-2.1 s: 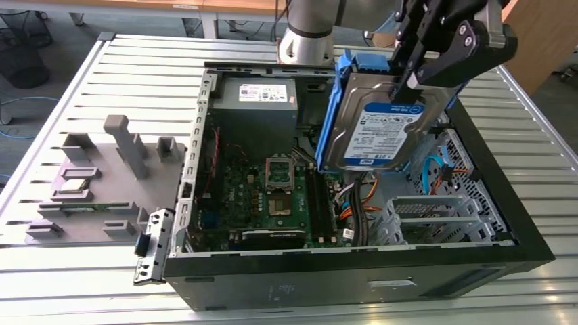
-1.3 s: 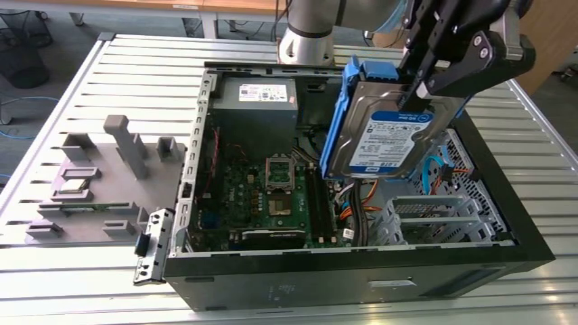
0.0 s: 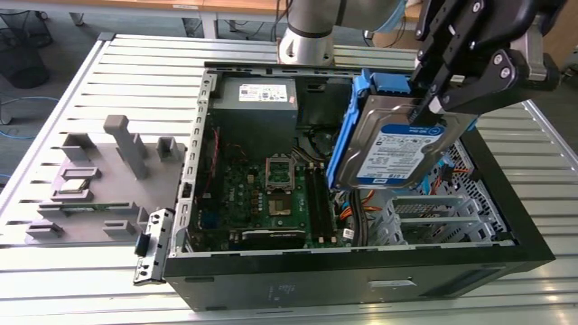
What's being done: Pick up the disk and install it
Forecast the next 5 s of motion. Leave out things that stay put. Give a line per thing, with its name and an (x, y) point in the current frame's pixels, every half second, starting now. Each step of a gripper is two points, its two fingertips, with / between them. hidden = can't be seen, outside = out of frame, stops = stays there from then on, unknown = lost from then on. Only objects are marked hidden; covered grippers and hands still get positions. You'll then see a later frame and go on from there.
hard disk in blue caddy: (402, 134) (409, 136) (417, 139) (427, 141) (437, 143) (445, 145) (452, 147) (459, 150) (466, 152) (472, 154) (472, 156)
gripper: (409, 98)/(416, 120) (418, 101)/(426, 123) (429, 103)/(437, 125) (441, 105)/(450, 127) (453, 107)/(462, 129) (465, 109)/(475, 131) (479, 110)/(489, 133) (492, 113)/(503, 135) (497, 115)/(509, 138) stops

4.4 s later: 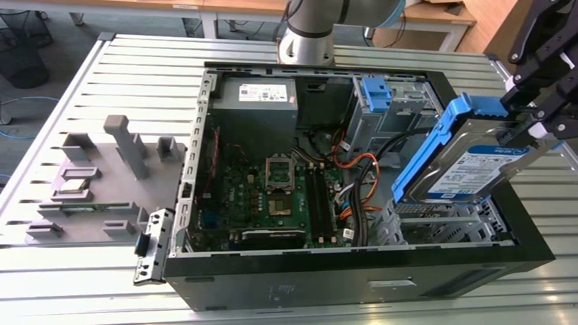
hard disk in blue caddy: (471, 153) (472, 156) (473, 158) (474, 161) (474, 163) (472, 164) (471, 166) stops
gripper: (497, 116)/(508, 139) (496, 116)/(508, 139) (498, 119)/(509, 141) (502, 123)/(514, 145) (502, 127)/(513, 149) (500, 130)/(511, 152) (499, 132)/(509, 154) (497, 133)/(508, 155) stops

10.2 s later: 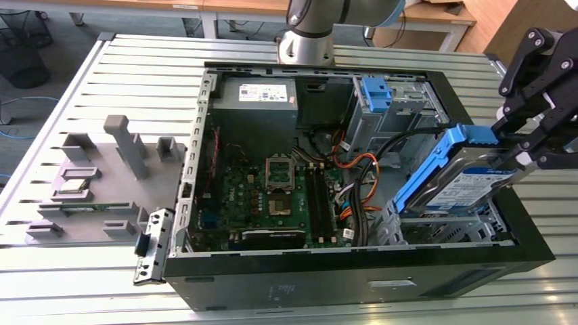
hard disk in blue caddy: (462, 174) (459, 177) (456, 181) (453, 184) (450, 187) (447, 191) (444, 194) (441, 198) (435, 206) (426, 216) (417, 226)
gripper: (491, 140)/(501, 162) (488, 143)/(498, 165) (485, 147)/(494, 168) (481, 152)/(490, 173) (477, 156)/(486, 177) (473, 161)/(481, 182) (469, 166)/(477, 187) (465, 171)/(473, 191) stops

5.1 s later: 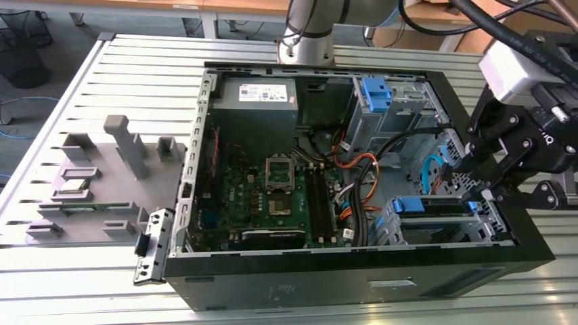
gripper: (464, 169)/(474, 195) (461, 172)/(472, 198) (457, 176)/(467, 202) (454, 180)/(464, 206) (452, 182)/(462, 207) stops

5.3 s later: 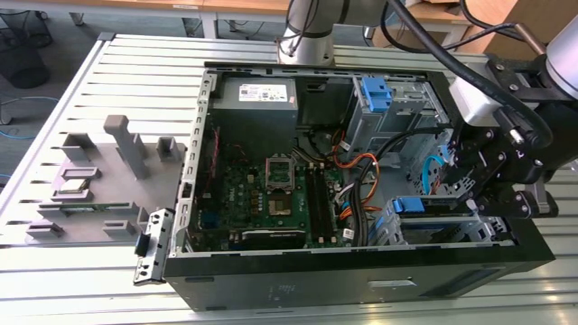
gripper: (451, 181)/(461, 206) (453, 178)/(463, 203) (454, 176)/(464, 201) (451, 171)/(461, 195) (448, 165)/(458, 189) (448, 162)/(458, 186) (451, 160)/(461, 183) stops

